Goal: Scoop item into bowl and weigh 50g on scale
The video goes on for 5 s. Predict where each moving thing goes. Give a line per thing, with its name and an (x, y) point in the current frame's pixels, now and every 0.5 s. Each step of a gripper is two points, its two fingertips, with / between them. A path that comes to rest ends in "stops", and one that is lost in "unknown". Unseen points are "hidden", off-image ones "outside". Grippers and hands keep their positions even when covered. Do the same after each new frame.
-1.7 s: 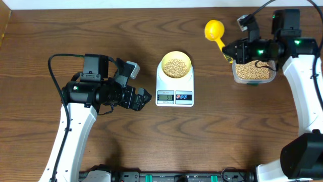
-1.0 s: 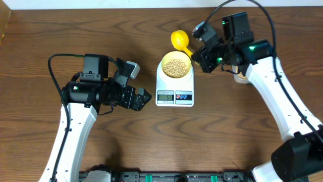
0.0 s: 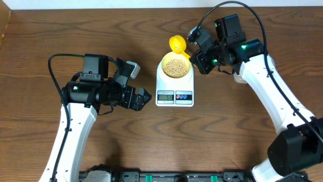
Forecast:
yellow plastic scoop: (181, 49) (182, 52) (183, 55) (183, 57) (181, 59) (181, 61) (184, 62) (180, 64) (178, 65) stops
robot's right gripper: (191, 59)/(191, 59) (191, 63)/(191, 63) (193, 65)/(193, 65) (193, 67)/(193, 67) (189, 68)/(189, 68) (189, 73)/(189, 73) (191, 71)/(191, 71) (187, 74)/(187, 74) (187, 73)/(187, 73) (187, 73)/(187, 73) (185, 75)/(185, 75)

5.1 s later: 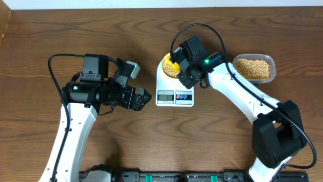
robot's right gripper: (185, 75)/(185, 75) (183, 73)/(183, 73) (185, 72)/(185, 72) (186, 74)/(186, 74) (185, 75)/(185, 75) (182, 76)/(182, 76) (181, 77)/(181, 77) (184, 70)/(184, 70) (189, 69)/(189, 69) stops

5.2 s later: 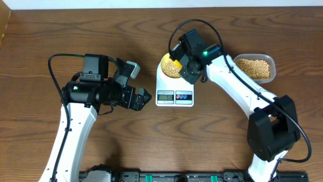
yellow plastic scoop: (178, 62) (175, 65) (175, 66) (178, 63) (184, 54) (190, 46) (197, 44) (226, 43) (261, 59) (270, 61) (267, 64)
robot's right gripper: (188, 71)/(188, 71) (186, 76)/(186, 76) (184, 76)/(184, 76) (188, 70)/(188, 70) (184, 69)/(184, 69) (199, 57)/(199, 57) (202, 55)/(202, 55) (237, 55)/(237, 55) (266, 71)/(266, 71) (272, 70)/(272, 70) (263, 78)/(263, 78)

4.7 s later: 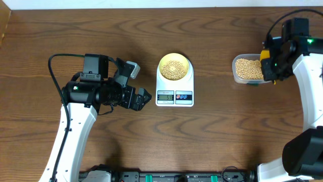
yellow plastic scoop: (269, 62) (266, 66) (263, 70) (260, 72) (258, 72) (258, 73) (258, 73) (258, 73) (257, 74) (267, 68) (273, 59)
robot's right gripper: (270, 74)/(270, 74) (260, 82)/(260, 82) (255, 83)/(262, 82) (255, 84)/(267, 83) (254, 84)/(269, 83) (252, 86)/(267, 92) (248, 82)/(255, 87) (247, 87)/(250, 90) (248, 88)/(248, 88) (256, 86)/(256, 86) (261, 81)/(261, 81)

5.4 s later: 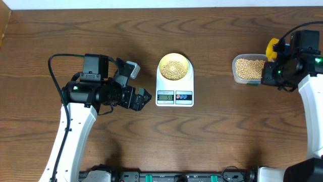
yellow plastic scoop: (273, 53) (263, 61) (256, 71) (257, 70) (248, 49) (198, 37) (179, 54) (176, 61) (175, 64) (174, 64) (173, 65)
robot's right gripper: (267, 77)/(267, 77) (259, 85)/(259, 85) (258, 85)/(258, 85) (260, 84)/(260, 84) (258, 69)/(258, 69) (208, 50)/(208, 50) (195, 68)/(195, 68) (192, 72)/(192, 72) (192, 70)/(192, 70) (193, 72)/(193, 72) (189, 75)/(189, 75)

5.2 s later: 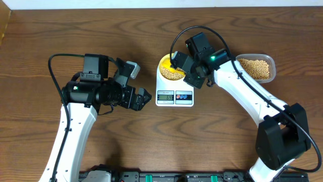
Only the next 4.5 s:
yellow plastic scoop: (172, 65) (171, 68) (174, 66) (179, 62) (179, 60) (177, 64) (174, 67) (172, 69) stops
robot's right gripper: (189, 75)/(189, 75) (188, 77)/(188, 77) (192, 73)/(192, 73) (197, 70)/(197, 70) (195, 68)/(195, 68) (192, 71)/(192, 71) (192, 73)/(192, 73) (189, 76)/(189, 76) (187, 78)/(187, 78) (190, 75)/(190, 75)

